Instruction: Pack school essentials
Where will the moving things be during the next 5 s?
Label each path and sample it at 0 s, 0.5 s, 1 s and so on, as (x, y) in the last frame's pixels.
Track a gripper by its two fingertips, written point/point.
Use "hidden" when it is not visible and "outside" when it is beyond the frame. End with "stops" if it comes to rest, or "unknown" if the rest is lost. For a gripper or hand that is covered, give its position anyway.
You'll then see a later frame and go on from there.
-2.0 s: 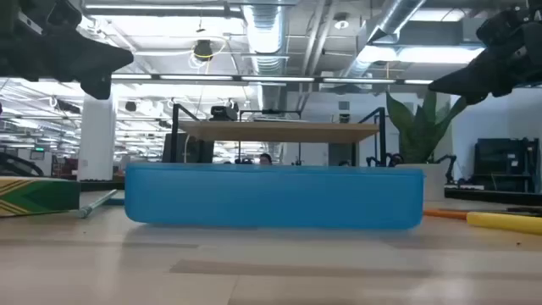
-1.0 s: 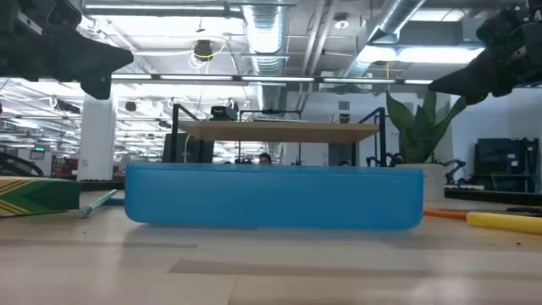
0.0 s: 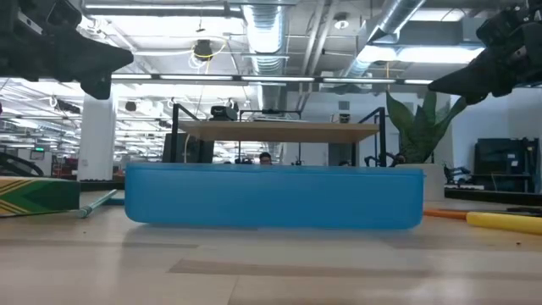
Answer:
robot's right gripper: (431, 86)/(430, 87) (431, 86)/(430, 86) (431, 86)/(430, 87) (431, 86)/(430, 87) (431, 86)/(430, 87) (431, 86)/(430, 86) (427, 57)/(427, 58) (424, 38)/(424, 40) (415, 24)/(412, 31) (424, 29)/(420, 37) (427, 52)/(423, 59)

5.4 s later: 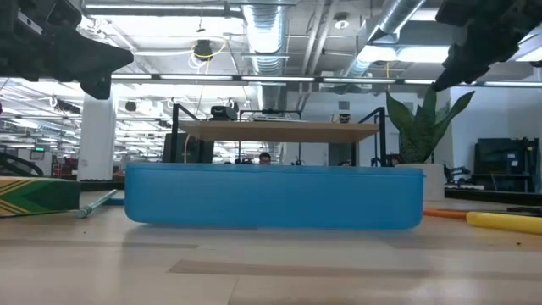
robot's right gripper: (438, 84)/(434, 89) (440, 86)/(436, 91) (440, 74)/(436, 80) (452, 72)/(447, 79) (482, 91)/(474, 98) (499, 114)/(488, 120) (500, 106)/(489, 113) (525, 82)/(509, 92) outside/(537, 92) outside outside

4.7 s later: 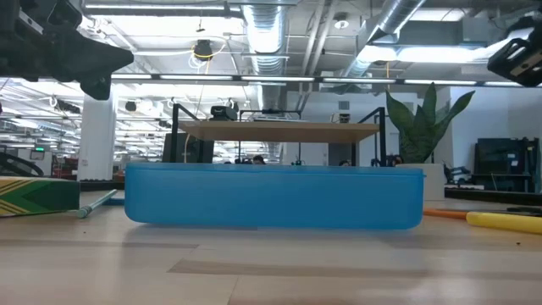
yellow highlighter: hidden hidden hidden hidden hidden hidden (508, 161) (440, 147) (373, 133) (322, 161) (308, 215)
robot's right gripper: outside outside outside outside outside outside outside (366, 109)/(363, 112) (338, 76)/(335, 80) (323, 149)/(318, 152) (338, 132)/(321, 142)

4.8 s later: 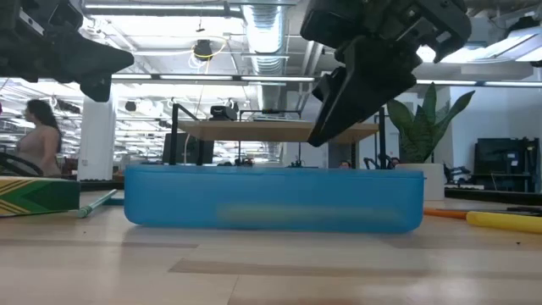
robot's right gripper: (327, 137)/(314, 145) (367, 101)/(348, 114) (465, 143)/(443, 149) (475, 135)/(454, 141) (483, 119)/(461, 128) (490, 108)/(463, 119) (489, 111)/(462, 121) (523, 185)/(478, 179) (502, 205)/(464, 195) (508, 231)/(469, 215) (492, 225)/(471, 216)

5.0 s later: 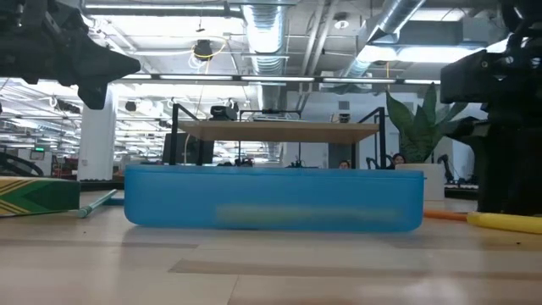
scissors with red and black handles: (525, 211) (522, 209) (523, 209) (528, 202) (529, 197) (525, 189) (516, 169) (482, 155) (410, 148) (339, 142) (307, 140)
robot's right gripper: (492, 225)/(471, 216) (482, 222)/(474, 219) (487, 224)/(479, 220) (483, 209)/(478, 207) (475, 208)/(474, 208) (472, 208)/(472, 207) (472, 196)/(471, 196) (420, 127)/(420, 127) (280, 16)/(280, 16) (238, 92)/(238, 92) (228, 97)/(226, 110)

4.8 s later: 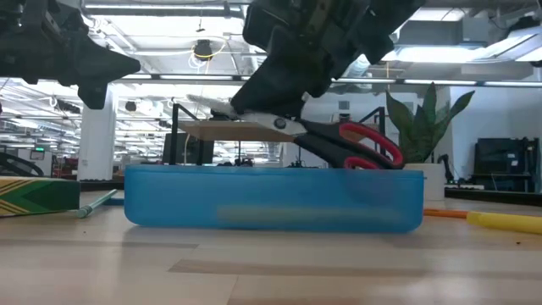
robot's left gripper: (137, 66)/(137, 66) (137, 66)/(137, 66) (137, 66)/(137, 66) (137, 66)/(137, 66) (137, 66)/(137, 66) (137, 66)/(137, 66) (137, 66)/(137, 66) (138, 67)/(138, 66) (138, 68)/(138, 67) (137, 45)/(136, 45) (134, 37)/(134, 37)
robot's right gripper: (235, 103)/(233, 112) (232, 71)/(229, 87) (312, 28)/(305, 40) (356, 62)/(348, 72) (354, 58)/(346, 68) (354, 60)/(346, 70) (354, 60)/(346, 70) (354, 60)/(346, 70) (346, 67)/(339, 75) (345, 64)/(338, 74) (345, 48)/(337, 58)

